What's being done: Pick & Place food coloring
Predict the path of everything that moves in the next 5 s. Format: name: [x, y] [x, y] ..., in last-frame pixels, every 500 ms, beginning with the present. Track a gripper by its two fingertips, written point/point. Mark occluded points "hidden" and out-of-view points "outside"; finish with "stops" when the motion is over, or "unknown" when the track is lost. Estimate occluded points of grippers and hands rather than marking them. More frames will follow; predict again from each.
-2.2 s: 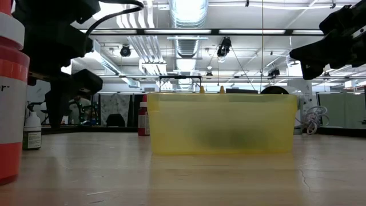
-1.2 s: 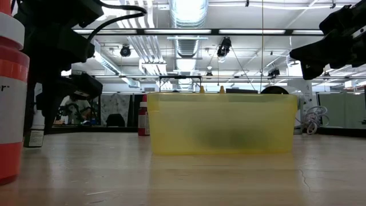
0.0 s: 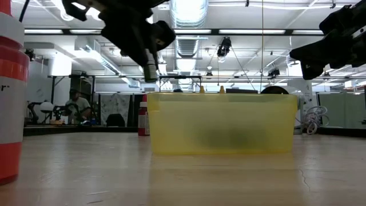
small dark bottle with white cap: [149, 66] [173, 86] [186, 87] [192, 105] [197, 122] [200, 130] stops
robot's left gripper: [153, 64]/[149, 63] [175, 81]/[171, 80] [187, 82]/[184, 80] [186, 107]/[184, 106] [195, 119]/[193, 119] [197, 123]/[195, 122] [197, 122]/[196, 122] [197, 124]/[192, 122] [193, 114]/[188, 112] [176, 76]/[170, 71] [153, 49]/[146, 44]

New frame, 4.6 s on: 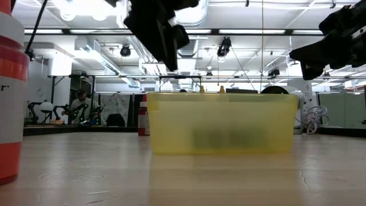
robot's left gripper: [172, 67]/[165, 61] [149, 47]/[141, 41] [145, 59]/[139, 56] [143, 62]/[140, 61] [140, 77]/[139, 77] [142, 80]/[143, 79] [135, 83]/[134, 80] [139, 93]/[138, 91] [141, 102]/[140, 99] [146, 105]/[145, 104] [145, 108]/[145, 107]

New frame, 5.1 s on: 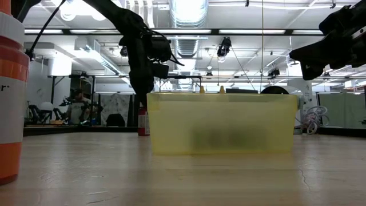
red food coloring bottle: [145, 117] [142, 117] [154, 94] [166, 80] [174, 80] [175, 99] [181, 112] [185, 115] stops
robot's left gripper: [146, 108]/[145, 107] [145, 107]/[144, 106] [154, 82]/[154, 81] [166, 68]/[165, 66] [173, 67]/[173, 64] [175, 86]/[174, 84] [181, 97]/[180, 96] [186, 98]/[186, 97] [186, 102]/[185, 102] [184, 100]/[183, 98] [179, 75]/[178, 71]

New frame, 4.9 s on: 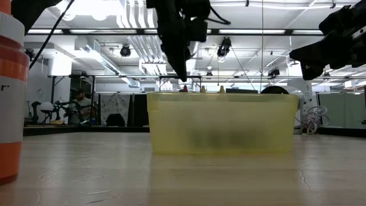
robot's left gripper: [180, 81]/[179, 78] [170, 55]/[168, 49] [126, 50]/[117, 41] [63, 36]/[39, 24] [17, 19]/outside outside outside outside outside outside outside

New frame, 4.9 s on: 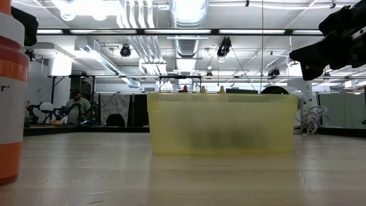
green food coloring bottle: hidden hidden hidden [39, 39] [148, 45] [155, 59] [161, 74] [167, 88] [171, 102] [173, 109] [176, 111]
robot's left gripper: outside outside outside [53, 18]/[34, 10] [148, 31]/[142, 27] [163, 53]/[161, 51] [165, 59]/[163, 57] [165, 72]/[164, 70] [169, 84]/[168, 83] [171, 90]/[171, 89] [173, 91]/[172, 90]

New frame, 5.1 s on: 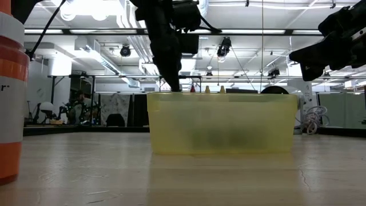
robot's left gripper: [174, 91]/[174, 90] [175, 90]/[175, 89] [177, 90]/[176, 89] [173, 98]/[173, 97] [177, 97]/[177, 96] [178, 97]/[178, 96] [176, 96]/[176, 95] [177, 88]/[177, 87] [179, 70]/[179, 68] [162, 54]/[160, 50] [155, 33]/[152, 24]

